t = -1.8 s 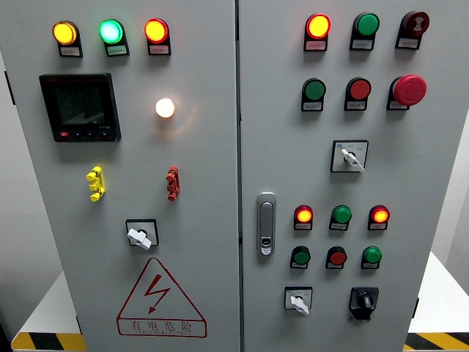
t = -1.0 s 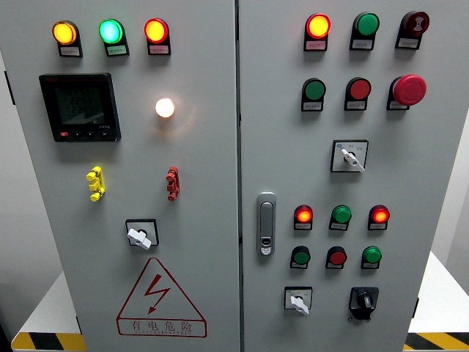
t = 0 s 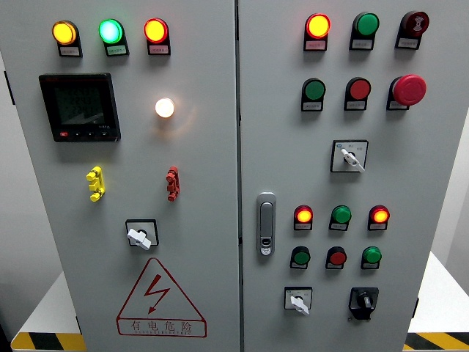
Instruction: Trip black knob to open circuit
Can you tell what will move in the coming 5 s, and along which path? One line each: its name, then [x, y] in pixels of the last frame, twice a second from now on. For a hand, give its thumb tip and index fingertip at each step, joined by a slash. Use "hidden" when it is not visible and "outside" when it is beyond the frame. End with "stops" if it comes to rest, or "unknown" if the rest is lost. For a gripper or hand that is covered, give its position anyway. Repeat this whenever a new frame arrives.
robot hand: outside outside outside outside outside [377, 351]/[393, 345] [370, 351]/[386, 336] [364, 349]/[379, 324] [362, 344]/[375, 317] [359, 341]/[372, 316] [356, 342]/[370, 316]

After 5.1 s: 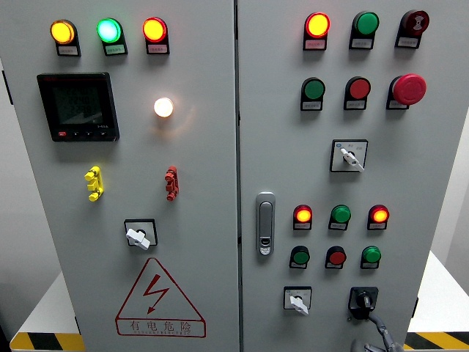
robot hand: [355, 342]/[369, 316] [348, 343]/[363, 317] [348, 340]/[363, 315] [348, 340]/[363, 315] [348, 339]/[362, 315] [348, 338]/[362, 315] [347, 337]/[362, 315] [344, 337]/[360, 315] [345, 339]/[359, 317] [356, 338]/[369, 315] [370, 335]/[381, 313]

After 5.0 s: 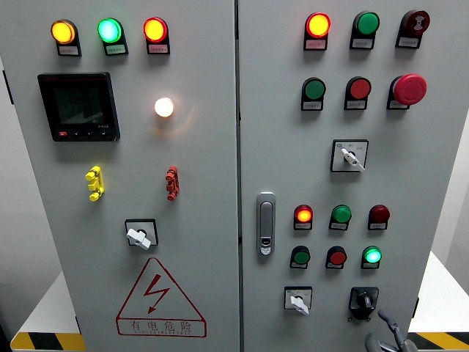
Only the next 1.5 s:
robot hand: [370, 335]/[381, 313] [383, 349]/[395, 330] [390, 351]/[403, 339] outside

